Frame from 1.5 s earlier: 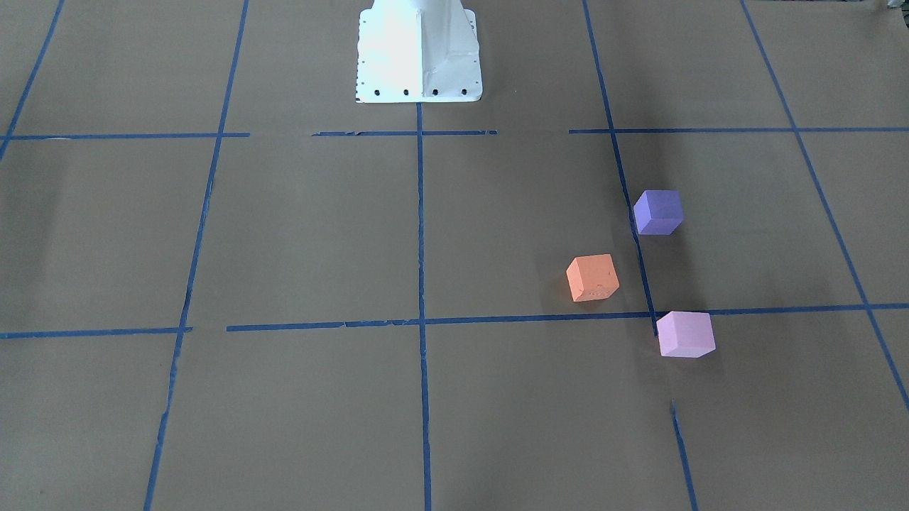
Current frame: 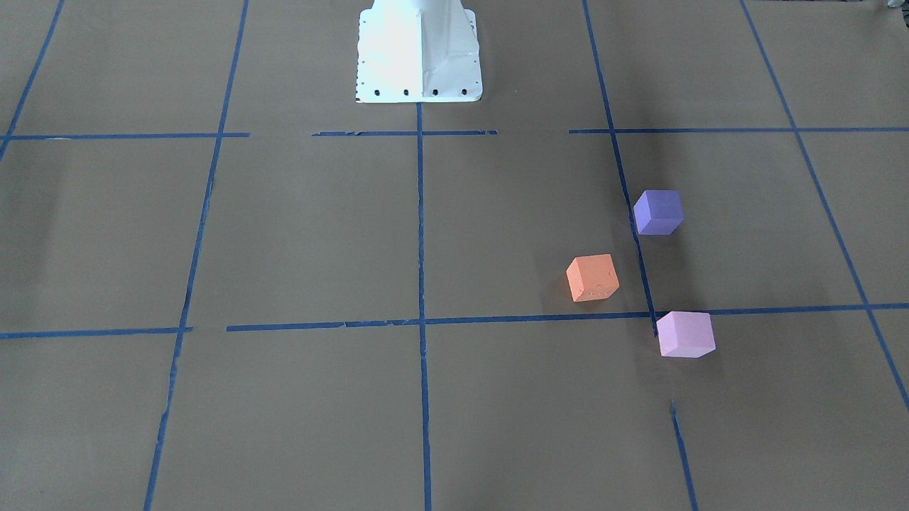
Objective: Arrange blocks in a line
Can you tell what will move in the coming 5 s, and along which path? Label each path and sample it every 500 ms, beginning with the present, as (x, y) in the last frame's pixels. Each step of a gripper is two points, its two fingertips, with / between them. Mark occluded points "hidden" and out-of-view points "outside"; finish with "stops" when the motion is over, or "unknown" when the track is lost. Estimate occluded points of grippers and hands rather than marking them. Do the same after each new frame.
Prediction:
robot's left gripper: outside outside (908, 210)/(855, 208) (805, 237)/(753, 235) (686, 252)/(635, 251) (648, 258)/(599, 262) (624, 266)/(577, 272) (619, 266)/(573, 274) (616, 267)/(570, 275) (614, 273)/(570, 279) (609, 276)/(570, 281)

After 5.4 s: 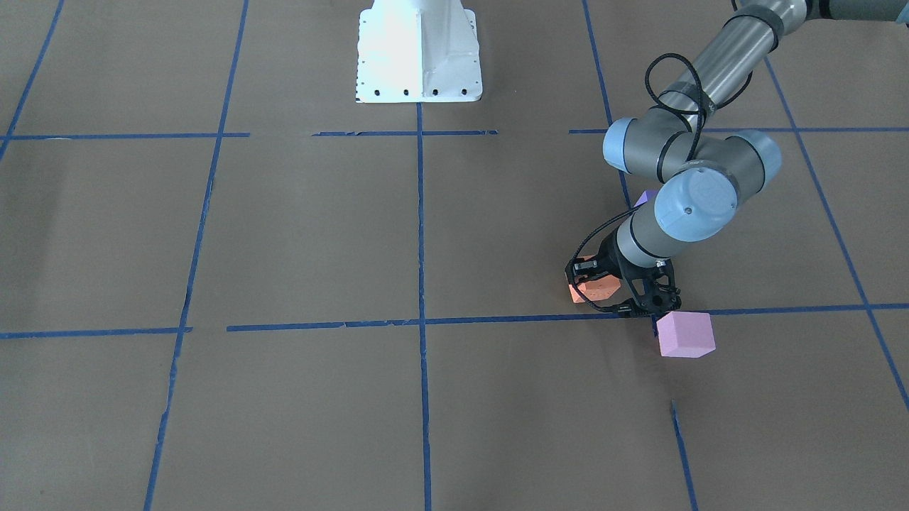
orange block: (595, 278) (659, 274) (718, 270) (706, 269) (694, 269) (686, 267) (681, 265) (676, 263) stops
robot's left gripper: (603, 278)/(573, 282) (650, 270)/(618, 275) (732, 268)/(697, 269) (720, 271)/(687, 271) (710, 272)/(678, 272) (695, 268)/(664, 267) (689, 265)/(659, 265) (685, 263)/(655, 262) (681, 264)/(652, 264) (687, 266)/(647, 265) (691, 266)/(645, 265)

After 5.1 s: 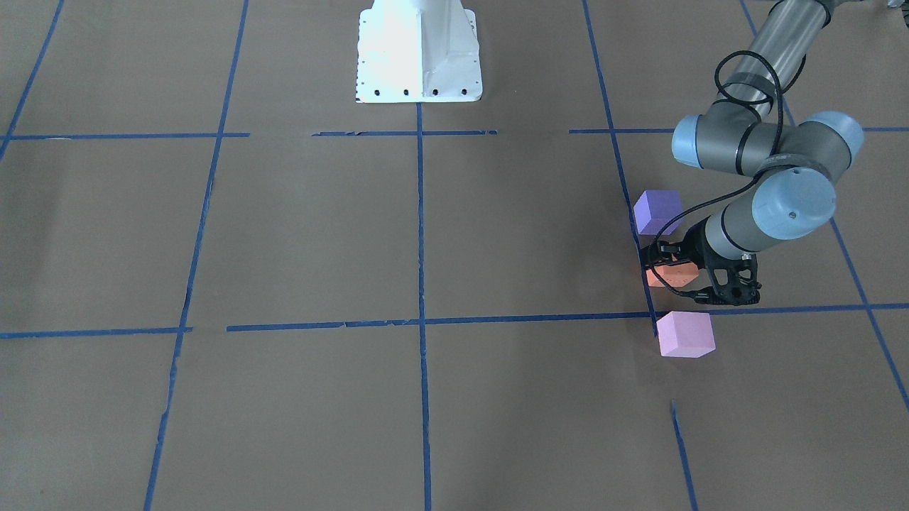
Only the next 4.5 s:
robot's left gripper: (691, 265)/(645, 264) (692, 259)/(645, 259) (705, 253)/(656, 253) (775, 253)/(720, 254) (899, 240)/(838, 235) outside/(864, 190) outside/(888, 174) outside outside outside

